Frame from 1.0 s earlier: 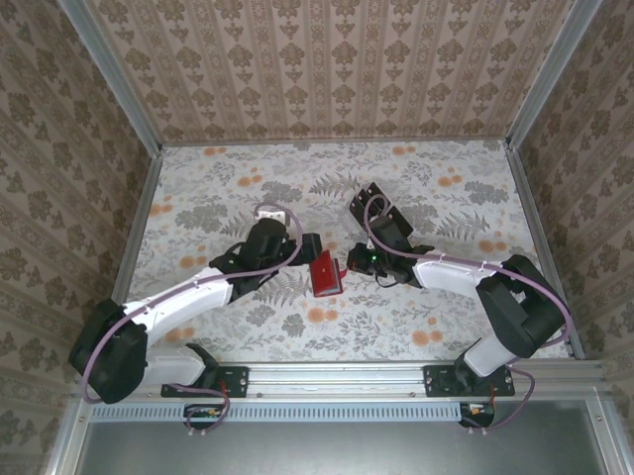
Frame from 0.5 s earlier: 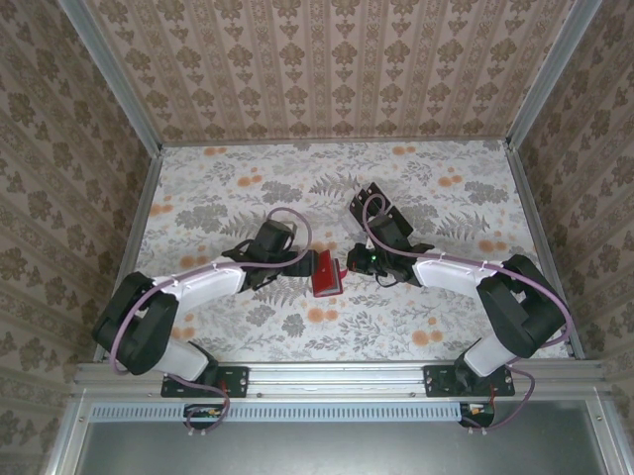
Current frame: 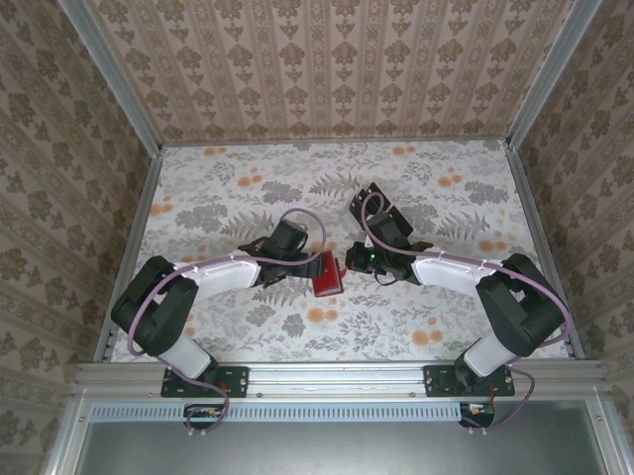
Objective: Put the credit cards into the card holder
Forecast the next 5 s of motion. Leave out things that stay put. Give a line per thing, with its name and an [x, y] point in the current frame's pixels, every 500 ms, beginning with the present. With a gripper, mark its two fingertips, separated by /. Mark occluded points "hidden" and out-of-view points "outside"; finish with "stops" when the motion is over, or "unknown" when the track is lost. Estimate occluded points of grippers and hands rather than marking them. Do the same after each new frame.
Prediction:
robot's right gripper: [347, 260]/[347, 260] [342, 259]/[342, 259] [333, 266]/[333, 266] [333, 270]/[333, 270] [334, 266]/[334, 266] [331, 268]/[331, 268] [330, 269]/[330, 269] [332, 267]/[332, 267] [331, 269]/[331, 269] stops

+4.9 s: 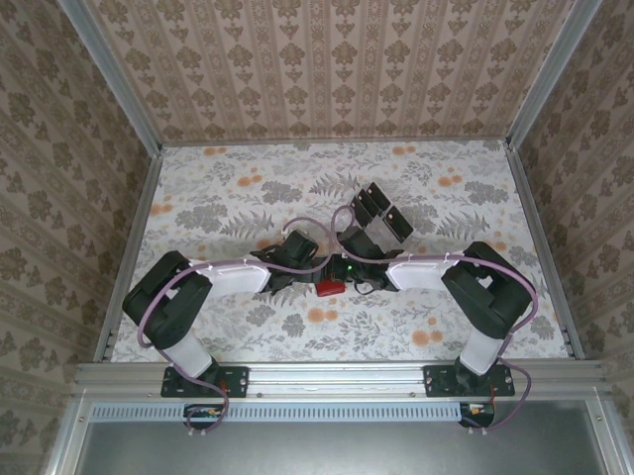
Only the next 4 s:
robot's left gripper: [284, 263]/[316, 266] [274, 261]/[308, 263] [227, 230]/[262, 223] [200, 215]/[238, 208] [166, 230]/[203, 222] [175, 228]/[211, 223] [191, 231]/[225, 229] [194, 226]/[228, 227] [193, 223]/[226, 223]
robot's right gripper: [329, 272]/[329, 272] [322, 271]/[327, 271] [306, 244]/[329, 243] [385, 192]/[422, 199] [473, 211]/[508, 231] [463, 215]/[498, 231] [448, 218]/[482, 229] [433, 221]/[468, 226] [432, 215]/[467, 219]

